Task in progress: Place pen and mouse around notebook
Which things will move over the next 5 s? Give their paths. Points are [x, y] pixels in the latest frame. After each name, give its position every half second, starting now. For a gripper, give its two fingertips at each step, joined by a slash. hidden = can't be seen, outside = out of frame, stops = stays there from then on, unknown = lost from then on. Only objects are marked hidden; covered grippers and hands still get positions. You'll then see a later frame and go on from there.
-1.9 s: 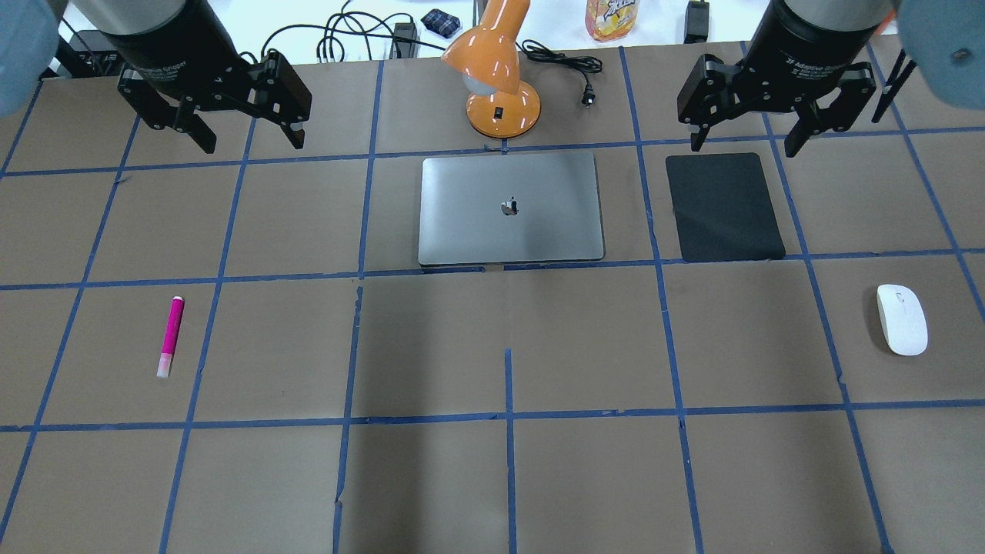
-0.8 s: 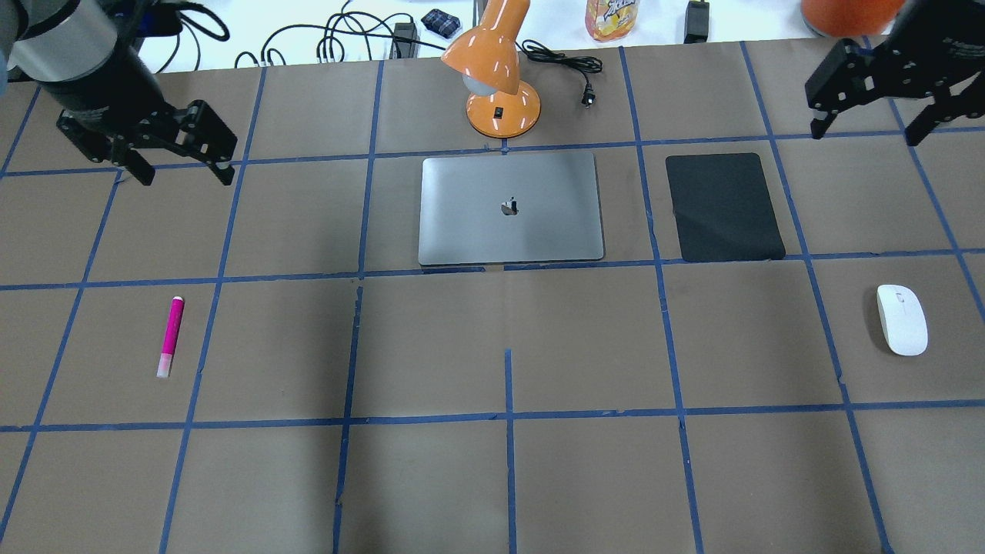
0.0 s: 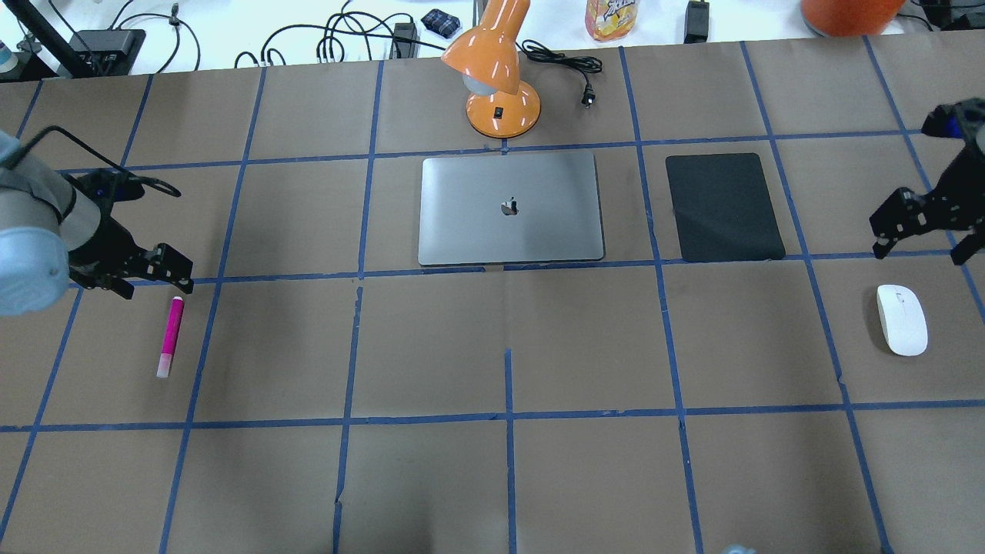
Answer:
pink pen: [171, 337] [171, 337] [171, 337] [172, 337] [185, 337] [256, 325] [327, 313] [393, 310] [456, 312] [489, 312] [493, 316]
white computer mouse: [902, 319] [902, 319] [902, 319] [903, 318] [898, 310] [851, 261] [803, 211] [760, 191] [720, 187] [718, 190] [725, 200]
robot's left gripper: [139, 296]/[192, 297] [132, 315]/[185, 310] [140, 332]/[190, 323] [155, 336]/[190, 330] [169, 336]/[180, 334] [208, 317]/[219, 313] [308, 313]/[316, 305] [408, 322]/[412, 312] [468, 322]/[468, 311] [492, 319]/[490, 310] [493, 322]/[492, 312]
robot's right gripper: [875, 277]/[944, 284] [875, 313]/[938, 315] [873, 316]/[933, 318] [871, 320]/[926, 323] [880, 311]/[918, 313] [864, 247]/[902, 246] [786, 199]/[822, 197] [714, 187]/[748, 187] [688, 187]/[722, 186] [697, 193]/[730, 193] [703, 202]/[747, 202]

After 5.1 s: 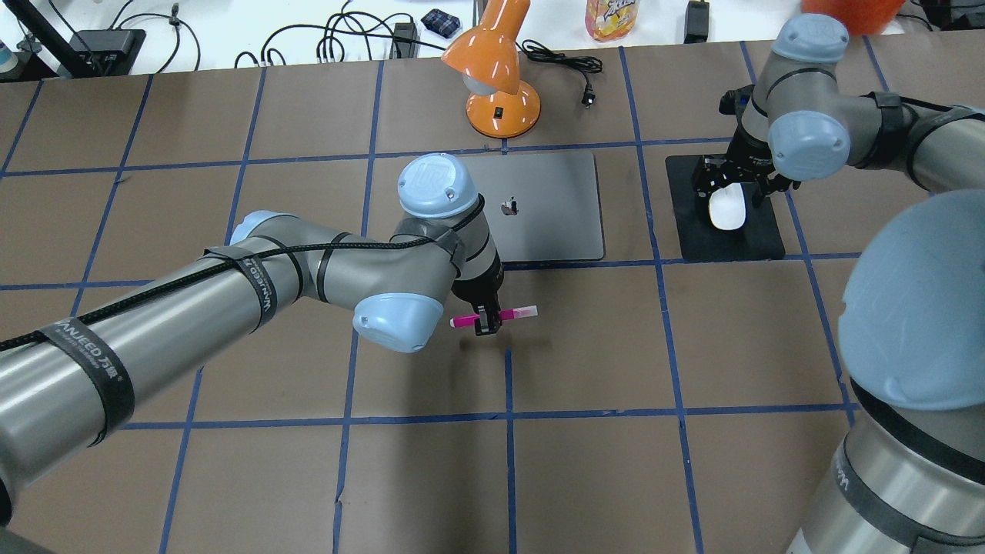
robot's left gripper: [492, 322]/[491, 313] [496, 327]/[495, 317] [499, 334]/[499, 316] [472, 321]/[479, 270] [337, 271]/[369, 218] [212, 245]/[281, 211] [194, 202]/[276, 188] [196, 161]/[275, 159] [204, 161]/[282, 167] [198, 163]/[279, 161] [196, 161]/[277, 152]
robot's right gripper: [705, 199]/[754, 200] [694, 169]/[754, 165] [700, 139]/[778, 134] [705, 174]/[789, 169] [704, 177]/[788, 173] [704, 169]/[788, 166] stops

